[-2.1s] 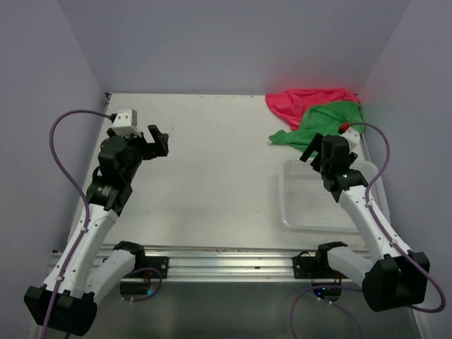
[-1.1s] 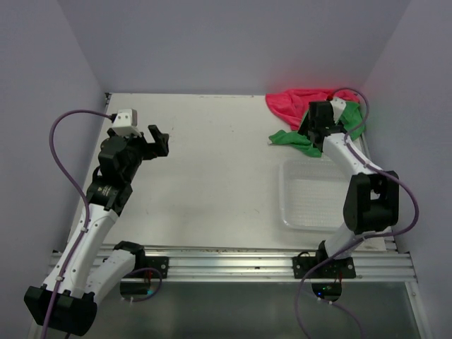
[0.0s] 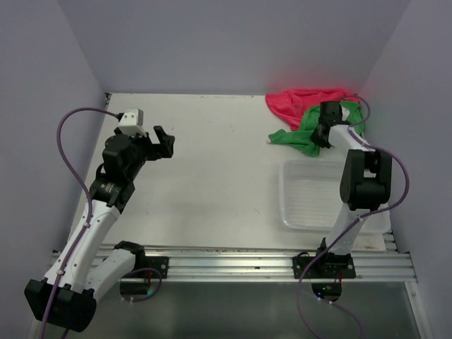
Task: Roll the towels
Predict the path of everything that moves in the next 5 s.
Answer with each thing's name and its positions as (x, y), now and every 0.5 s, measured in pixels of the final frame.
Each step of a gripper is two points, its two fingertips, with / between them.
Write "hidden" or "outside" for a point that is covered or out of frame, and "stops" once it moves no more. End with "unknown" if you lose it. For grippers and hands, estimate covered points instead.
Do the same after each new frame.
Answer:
green towel: (324, 126) (315, 126) (281, 126) (253, 145) (231, 165) (209, 169) stops
robot's left gripper: (148, 137)/(173, 137) (148, 137)/(173, 137) (148, 137)/(173, 137) (144, 137)/(170, 136) (120, 138)/(148, 131) (122, 138)/(149, 131) (125, 140)/(152, 133) (132, 144)/(158, 138) stops
robot's right gripper: (317, 143)/(317, 143) (313, 114)/(313, 114) (285, 74)/(285, 74) (222, 129)/(222, 129) (177, 161)/(177, 161) (146, 168)/(157, 165) (192, 162)/(199, 161) (238, 180)/(243, 178) (244, 182)/(250, 180) (239, 186)/(244, 184) (242, 182)/(244, 182)

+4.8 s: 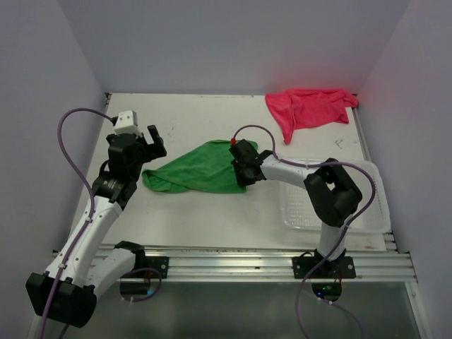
robot's left gripper: (135, 144)/(161, 139) (135, 144)/(161, 139) (136, 144)/(162, 140) (138, 145)/(163, 140) (138, 144)/(164, 140) (138, 145)/(164, 140) (152, 164)/(174, 158) (167, 194)/(182, 187) (175, 196)/(186, 187) (176, 194)/(183, 187) (172, 192)/(179, 186)
robot's right gripper: (240, 184)/(242, 184) (245, 179)/(247, 179) (243, 179)/(249, 177) (243, 179)/(249, 178) (244, 182)/(246, 182) (246, 174)/(246, 174) (256, 150)/(256, 150) (255, 152)/(255, 152) stops

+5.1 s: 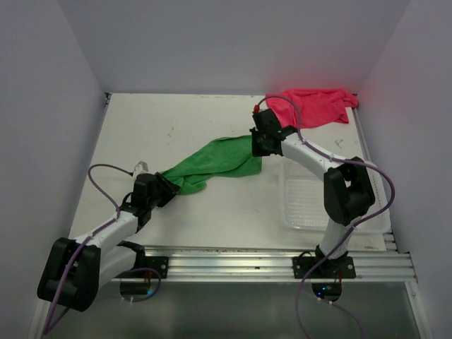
robot's left gripper: (172, 192)/(178, 186) (169, 192)/(177, 186) (171, 190)/(179, 183) (174, 187)/(177, 184) (175, 187)/(175, 187) (170, 173)/(170, 173) (171, 164)/(171, 164) (186, 202)/(186, 202) (186, 204)/(189, 204) (185, 203)/(190, 204) (183, 203)/(185, 203)
robot's right gripper: (255, 154)/(255, 154) (255, 154)/(255, 154) (255, 154)/(255, 154) (255, 154)/(255, 154) (255, 155)/(255, 155) (254, 149)/(254, 149) (257, 131)/(257, 131) (261, 153)/(261, 153) stops

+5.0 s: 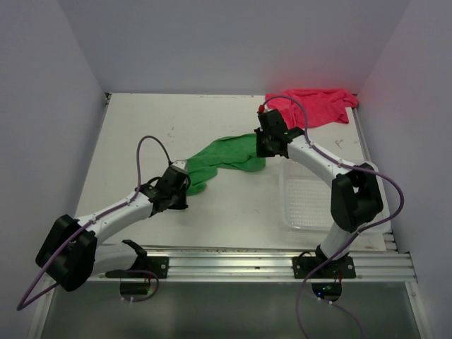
green towel: (219, 160) (218, 159) (208, 153) (200, 128) (198, 120) (199, 133) (202, 144) (205, 166) (207, 163) (207, 151) (207, 150)
robot's left gripper: (183, 203)/(185, 203) (180, 194)/(180, 194) (146, 149)/(146, 149) (115, 109)/(115, 109) (112, 120)/(112, 120) (109, 116)/(109, 116) (106, 130)/(106, 130) (114, 145)/(114, 145) (134, 142)/(134, 142) (137, 124)/(137, 124) (139, 129)/(139, 129)
robot's right gripper: (259, 154)/(259, 154) (259, 153)/(259, 153) (257, 116)/(257, 116) (264, 85)/(264, 85) (277, 84)/(277, 84) (280, 94)/(280, 94) (288, 114)/(288, 114) (288, 120)/(288, 120) (272, 118)/(272, 118) (265, 103)/(265, 103) (270, 117)/(270, 117)

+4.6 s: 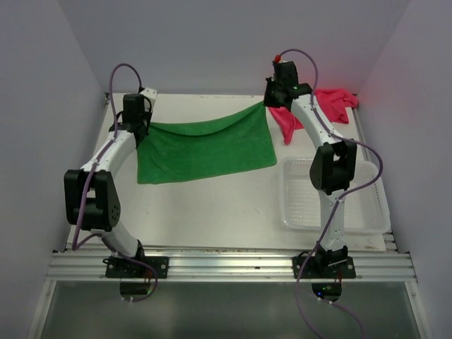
green towel: (207, 148) (207, 150) (207, 154) (207, 158) (207, 160) stops
robot's left gripper: (138, 125)/(138, 125) (139, 133)/(139, 133) (137, 137)/(137, 137) (137, 149)/(137, 149) (141, 156)/(141, 156) (144, 162)/(144, 162) (138, 161)/(138, 161) (142, 165)/(142, 165) (145, 167)/(148, 168) (137, 164)/(149, 168) (131, 152)/(142, 151)
robot's right gripper: (266, 103)/(266, 103) (271, 121)/(271, 121) (272, 118)/(272, 118) (276, 130)/(276, 130) (276, 134)/(276, 134) (276, 132)/(276, 132) (277, 132)/(277, 132) (275, 138)/(279, 138) (273, 136)/(280, 136) (271, 129)/(280, 130) (269, 125)/(277, 126)

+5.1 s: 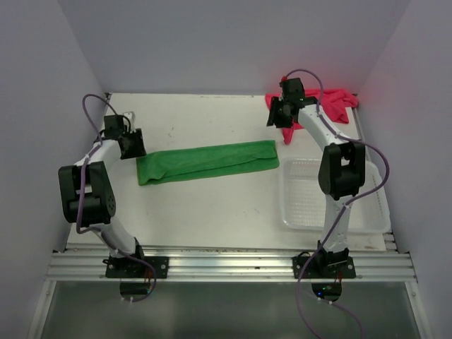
robot's left gripper: (135, 155)/(145, 153) (139, 158)/(146, 156) (138, 158)/(145, 156) (136, 158)/(143, 157) (135, 158)/(141, 158) (140, 159)/(140, 159) (136, 151)/(136, 151) stops
robot's right gripper: (269, 125)/(277, 126) (270, 136)/(278, 137) (269, 138)/(276, 139) (271, 139)/(271, 139) (270, 139)/(270, 139) (270, 139)/(270, 139) (272, 131)/(272, 131) (270, 131)/(275, 131) (269, 141)/(275, 142) (270, 141)/(272, 141) (271, 142)/(271, 142)

